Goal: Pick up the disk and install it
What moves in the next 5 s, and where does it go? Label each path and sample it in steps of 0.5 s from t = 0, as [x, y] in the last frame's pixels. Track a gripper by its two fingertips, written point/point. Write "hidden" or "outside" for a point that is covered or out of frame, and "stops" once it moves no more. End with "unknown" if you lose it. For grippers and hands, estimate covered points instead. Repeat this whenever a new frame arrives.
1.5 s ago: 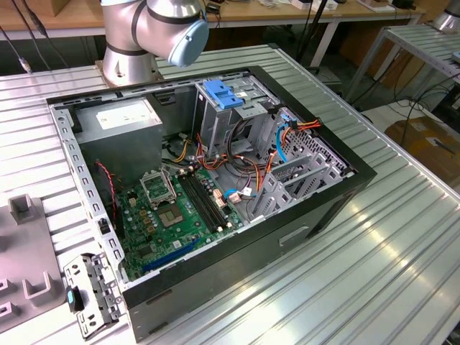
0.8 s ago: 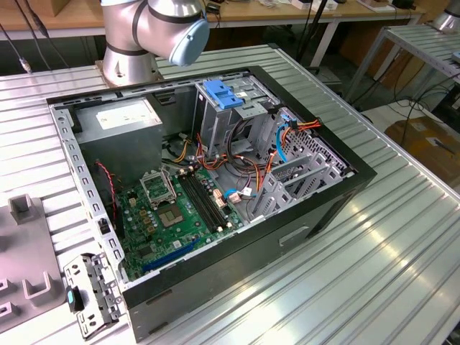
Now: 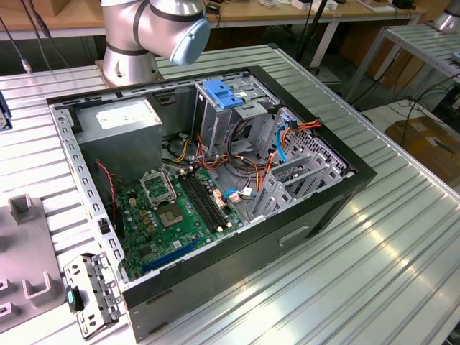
hard disk in blue caddy: [3, 110] [6, 98] [9, 87] [12, 75] [16, 66] [18, 67] [21, 69] [24, 73] [30, 74] [37, 74] [51, 73]
gripper: outside outside outside outside outside outside outside outside outside outside [6, 41]/[10, 55]

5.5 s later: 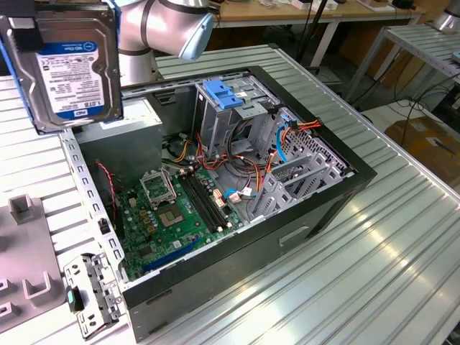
hard disk in blue caddy: [69, 71] [95, 68] [116, 65] [128, 64] [132, 64] [133, 65] [134, 66] [135, 67] [137, 69] [138, 71] [145, 72]
gripper: [37, 38]/[42, 52] [68, 36]/[74, 49] [86, 34]/[92, 47] [102, 33]/[109, 45] [102, 33]/[110, 45] [103, 33]/[110, 45] [104, 35]/[111, 47] [106, 39]/[114, 51] stops

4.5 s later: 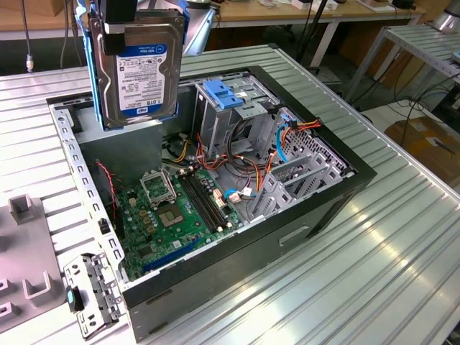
hard disk in blue caddy: [138, 71] [145, 72] [151, 74] [158, 75] [165, 76] [180, 75] [185, 78] [192, 89] [203, 103] [217, 103] [231, 102]
gripper: [108, 41]/[116, 54] [108, 41]/[116, 54] [110, 44]/[118, 57] [116, 48]/[124, 62] [137, 47]/[146, 60] [154, 46]/[163, 58] [159, 49]/[168, 62] [168, 61]/[178, 75] [177, 74]/[188, 88] [195, 77]/[206, 91] [210, 76]/[221, 90]

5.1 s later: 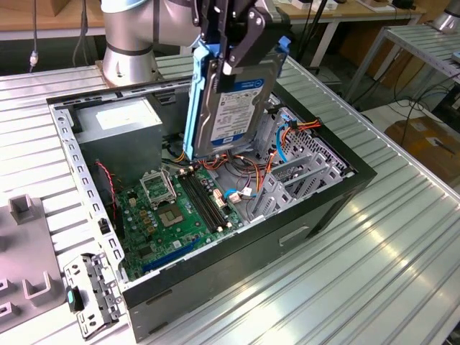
hard disk in blue caddy: [234, 102] [241, 103] [248, 103] [255, 104] [262, 105] [265, 105] [266, 104] [266, 105] [272, 111] [280, 121] [289, 121]
gripper: [212, 75]/[224, 89] [223, 74]/[235, 88] [233, 74]/[245, 87] [242, 74]/[254, 86] [247, 80]/[260, 93] [249, 81]/[262, 94] [250, 80]/[263, 93] [250, 80]/[263, 93] [257, 90]/[270, 104] [266, 97]/[279, 110] [280, 98]/[292, 110]

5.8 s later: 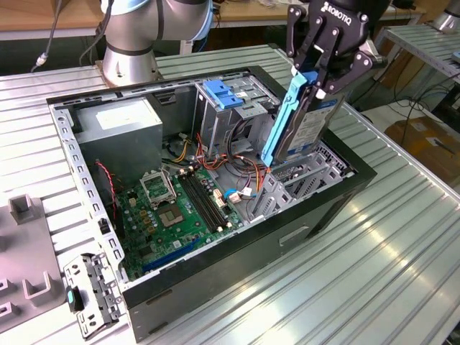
hard disk in blue caddy: [307, 117] [309, 120] [310, 124] [312, 127] [313, 130] [314, 133] [315, 134] [313, 139] [299, 165] [289, 183] [289, 183]
gripper: [297, 95]/[310, 107] [301, 102]/[314, 115] [306, 106]/[319, 118] [306, 109]/[319, 122] [307, 110]/[320, 122] [309, 112]/[322, 124] [309, 113]/[322, 125] [309, 113]/[322, 125] [306, 115]/[322, 130] [303, 122]/[318, 136] [306, 134]/[309, 137]

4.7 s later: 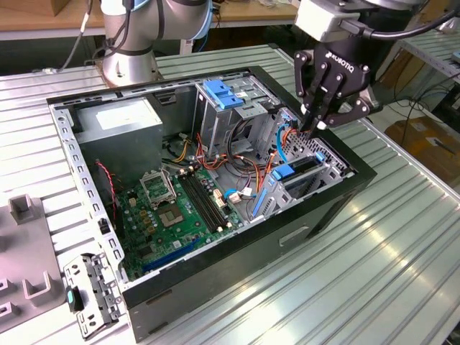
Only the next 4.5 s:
gripper: [305, 128]/[313, 136] [307, 137]/[307, 137] [303, 145]/[303, 145] [300, 150]/[300, 151] [299, 151]/[300, 152] [299, 152]/[299, 152] [299, 152]/[299, 152] [300, 152]/[300, 152] [300, 151]/[301, 152] [307, 148]/[307, 148]

